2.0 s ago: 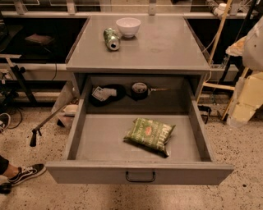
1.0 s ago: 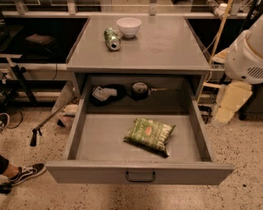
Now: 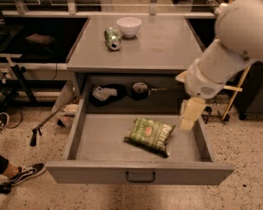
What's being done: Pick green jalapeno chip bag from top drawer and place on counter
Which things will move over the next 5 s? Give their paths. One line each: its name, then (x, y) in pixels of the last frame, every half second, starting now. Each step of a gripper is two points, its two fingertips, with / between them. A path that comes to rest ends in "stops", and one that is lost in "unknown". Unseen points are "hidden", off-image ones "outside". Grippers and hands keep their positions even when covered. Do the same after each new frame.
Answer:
green jalapeno chip bag: (150, 135) (150, 135) (150, 135) (150, 135) (150, 135) (151, 135) (151, 134) (147, 113) (146, 89) (148, 63) (164, 40)
robot gripper: (183, 131)/(176, 78) (159, 140)/(152, 92) (150, 146)/(145, 102) (153, 150)/(148, 108) (155, 155)/(151, 115) (153, 150)/(151, 126) (152, 146)/(151, 132) (148, 125)/(147, 113) (146, 100)/(146, 89) (146, 75)/(146, 64) (160, 52)/(160, 41)

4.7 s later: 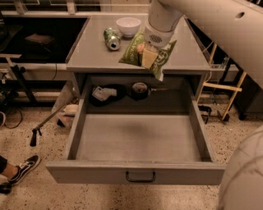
green jalapeno chip bag: (148, 54) (172, 33) (196, 11) (202, 1) (206, 1) (196, 10) (179, 31) (166, 46) stops
robot gripper: (146, 66)/(146, 55) (166, 45)/(167, 34) (187, 24)/(187, 12) (193, 12)/(192, 2) (197, 13)/(196, 2) (188, 22)/(187, 11) (171, 40)/(171, 31) (159, 55)/(159, 46) (159, 56)/(158, 46) (159, 56)/(158, 46) (158, 57)/(157, 44)

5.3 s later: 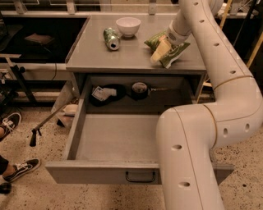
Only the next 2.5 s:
robot gripper: (152, 62)/(158, 34) (155, 60)/(161, 31) (163, 55)/(169, 25) (173, 41)/(182, 7) (195, 36)/(205, 1) (215, 37)/(225, 0)

